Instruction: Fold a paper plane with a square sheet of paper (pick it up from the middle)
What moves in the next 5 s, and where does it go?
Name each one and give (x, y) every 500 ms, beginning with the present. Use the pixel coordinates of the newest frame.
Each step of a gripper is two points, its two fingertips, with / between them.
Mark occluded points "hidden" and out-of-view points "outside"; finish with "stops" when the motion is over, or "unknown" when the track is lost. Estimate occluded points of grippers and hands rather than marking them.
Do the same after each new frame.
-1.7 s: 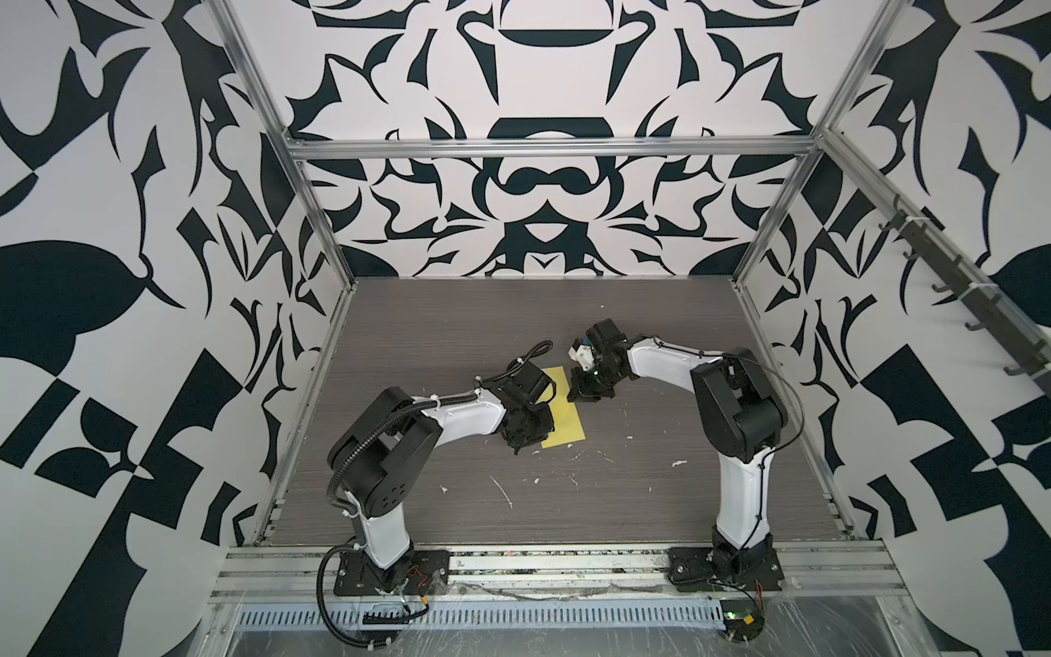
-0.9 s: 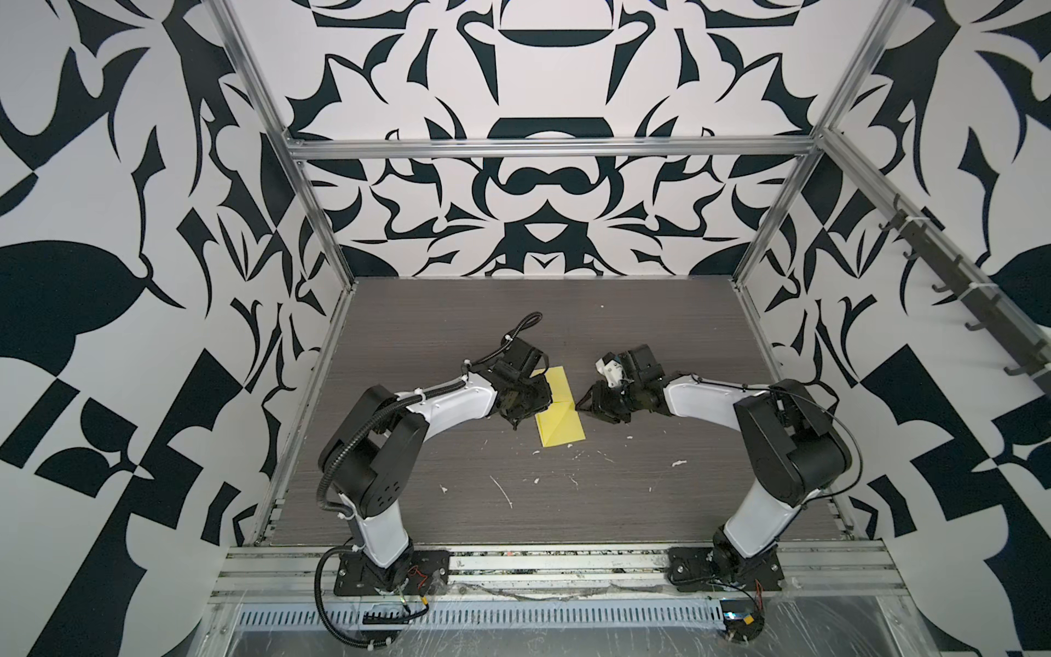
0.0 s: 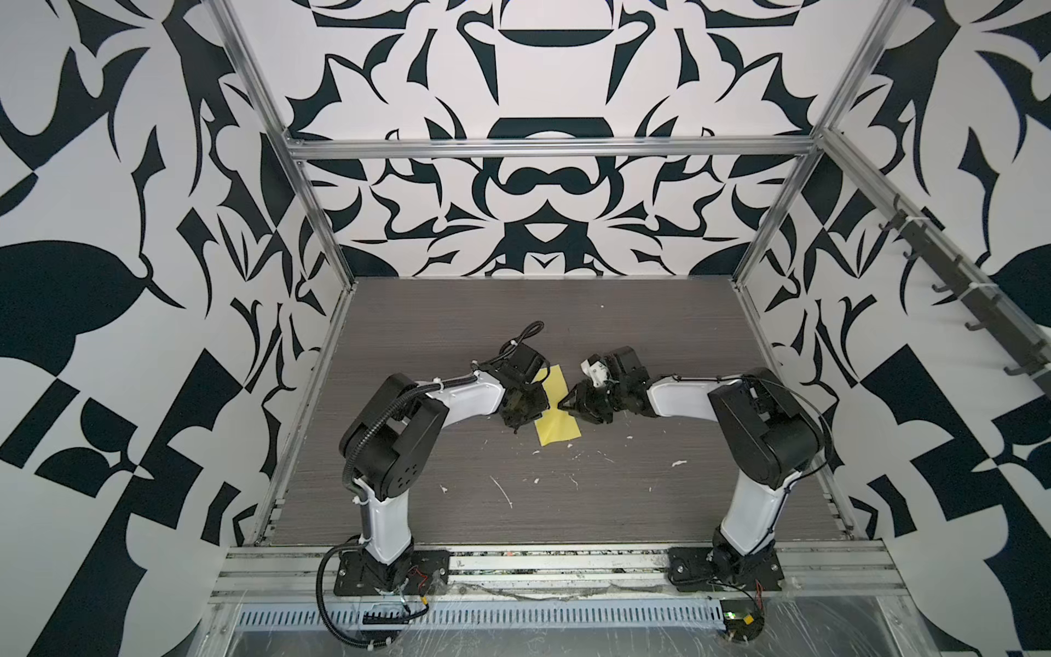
yellow folded paper sheet: (555, 406) (555, 406) (555, 406) (554, 406) (551, 394) (547, 364) (543, 348) (540, 352) (539, 355) hidden (496, 393)
robot's left gripper: (539, 414)/(540, 413) (539, 413)/(539, 413) (539, 413)/(539, 413) (539, 414)/(539, 414) (524, 400)/(532, 395) (522, 380)/(537, 360) (538, 363)/(543, 352) (540, 357)/(541, 355) (514, 361)/(514, 361) (482, 385)/(482, 385) (510, 396)/(532, 395)
robot's right gripper: (558, 407)/(568, 412) (560, 400)/(568, 405) (559, 403)/(565, 407) (553, 403)/(557, 406) (553, 400)/(553, 400) (552, 355)/(552, 355) (548, 347)/(548, 347) (550, 345)/(550, 345) (583, 356)/(591, 362) (601, 370)/(610, 374) (604, 378)/(612, 381)

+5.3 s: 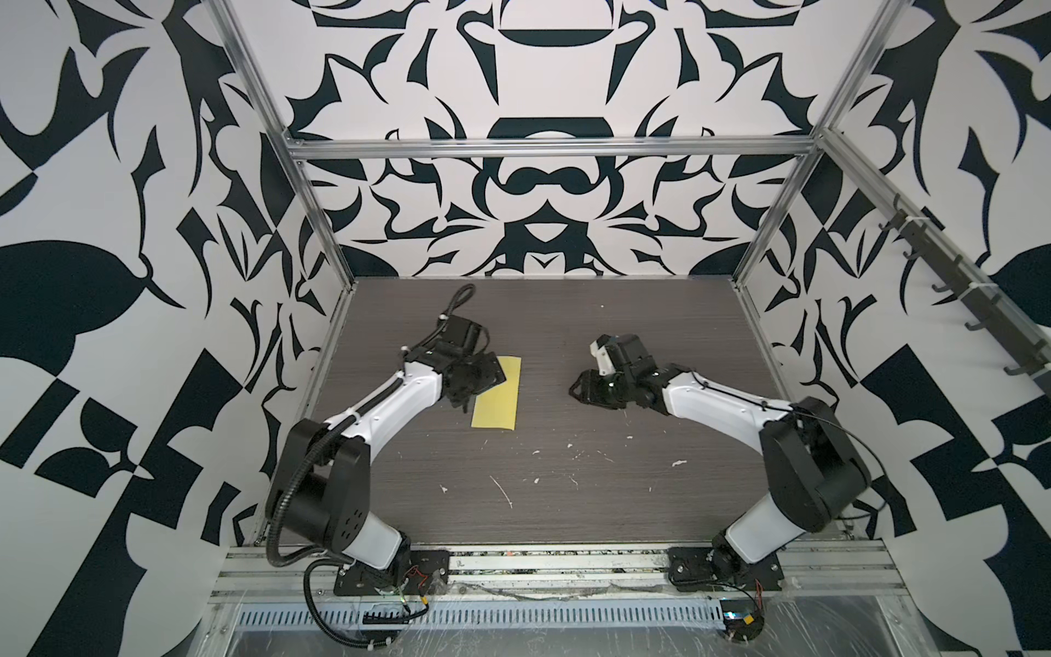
yellow folded paper sheet: (496, 393) (496, 393) (502, 396) (525, 408) stops
robot's left gripper: (475, 392)/(505, 376) (436, 418)/(465, 389) (442, 418)/(470, 389) (473, 427)/(500, 399) (494, 436)/(516, 411) (504, 438)/(517, 424) (510, 438)/(521, 429) (511, 426)/(521, 418) (512, 425)/(519, 420) (513, 412)/(516, 409) (514, 412)/(514, 412)
robot's right gripper: (570, 391)/(585, 395) (503, 404)/(513, 405) (502, 410)/(511, 411) (540, 417)/(548, 417) (533, 415)/(540, 416) (534, 413)/(541, 414) (534, 413)/(540, 414) (535, 413)/(541, 414) (535, 414)/(541, 415) (539, 415)/(543, 414) (543, 411)/(553, 408)

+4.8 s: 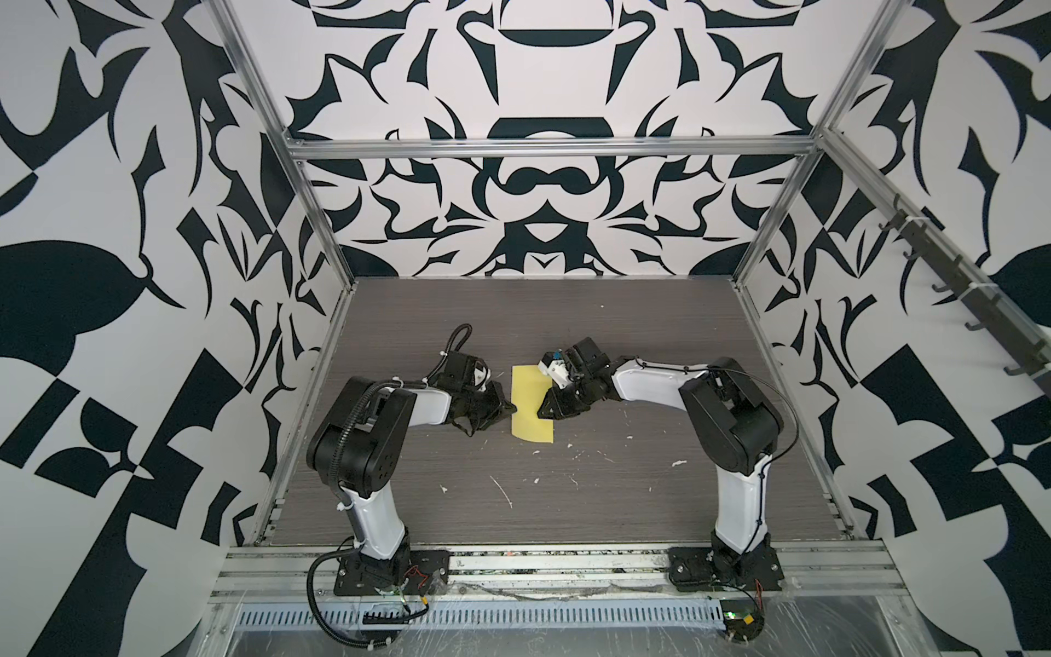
robot's left gripper: (516, 410)/(516, 410) (516, 417)/(516, 417) (514, 419)/(514, 419) (514, 419)/(514, 419) (503, 410)/(508, 403) (513, 385)/(515, 382) (522, 398)/(522, 398) stops
robot's right gripper: (538, 415)/(544, 414) (540, 417)/(555, 408) (520, 444)/(532, 428) (520, 442)/(525, 435) (522, 436)/(522, 436) (519, 444)/(519, 444) (521, 443)/(521, 443) (529, 436)/(529, 436) (536, 433)/(536, 433) stops

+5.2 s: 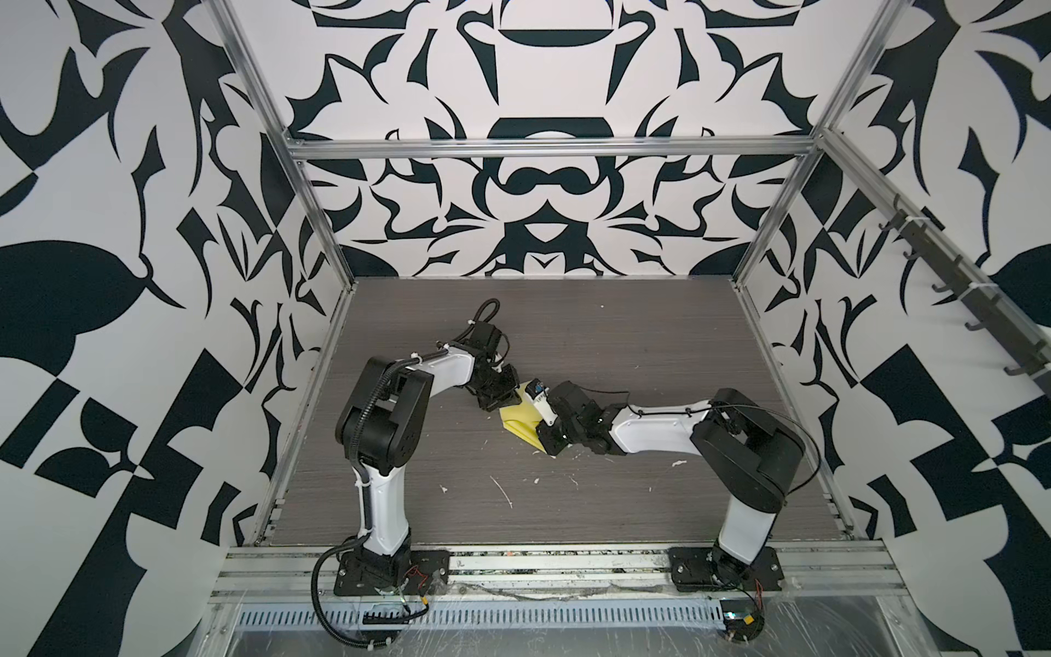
robot's left gripper: (521, 402)/(521, 402) (521, 402)/(521, 402) (521, 402)/(521, 402) (521, 402)/(521, 402) (521, 402)/(521, 402) (508, 390)/(511, 387) (529, 414)/(529, 414) (530, 421)/(530, 421) (526, 427)/(526, 427) stops

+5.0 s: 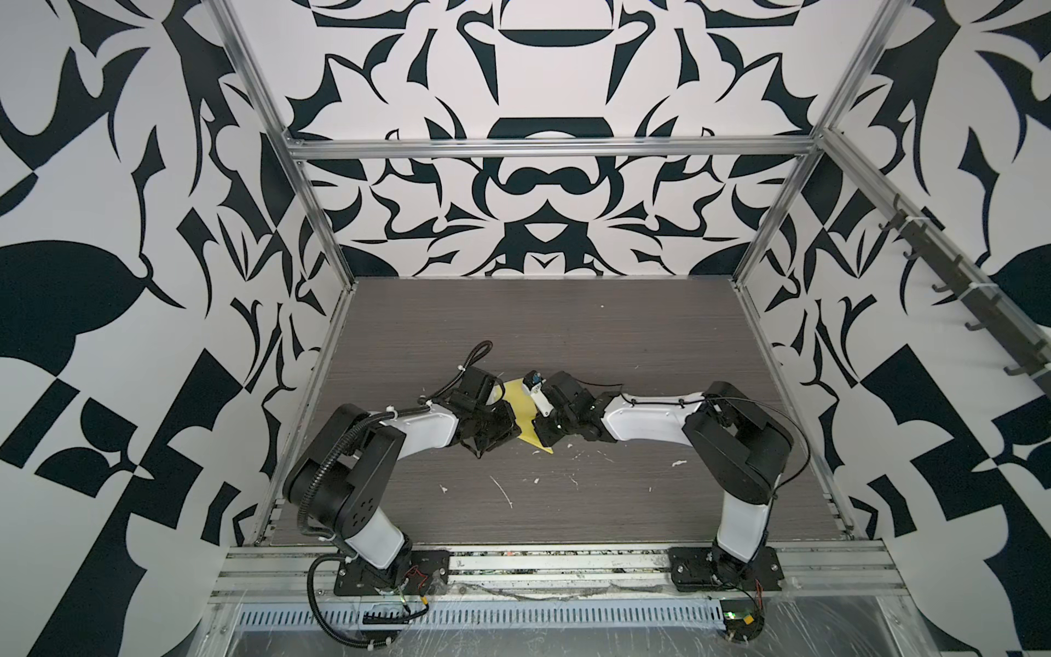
robot's right gripper: (535, 425)/(535, 425) (534, 424)/(534, 424) (534, 424)/(534, 424) (534, 424)/(534, 424) (533, 424)/(540, 420) (533, 425)/(540, 423) (527, 438)/(528, 438) (531, 440)/(531, 440) (535, 441)/(535, 441) (538, 443)/(538, 443) (545, 446)/(545, 446)

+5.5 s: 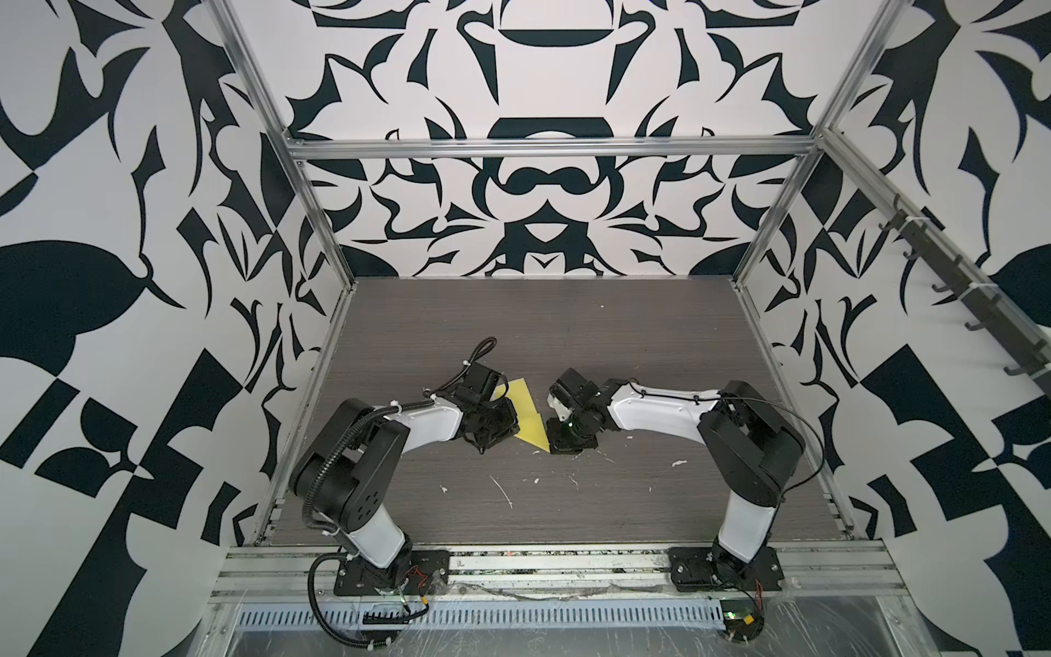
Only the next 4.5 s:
robot's right gripper: (552, 451)/(552, 451) (550, 440)/(550, 440) (537, 439)/(537, 439) (549, 450)/(549, 450) (535, 439)/(535, 439) (534, 442)/(534, 442) (557, 452)/(557, 452) (537, 437)/(537, 437) stops

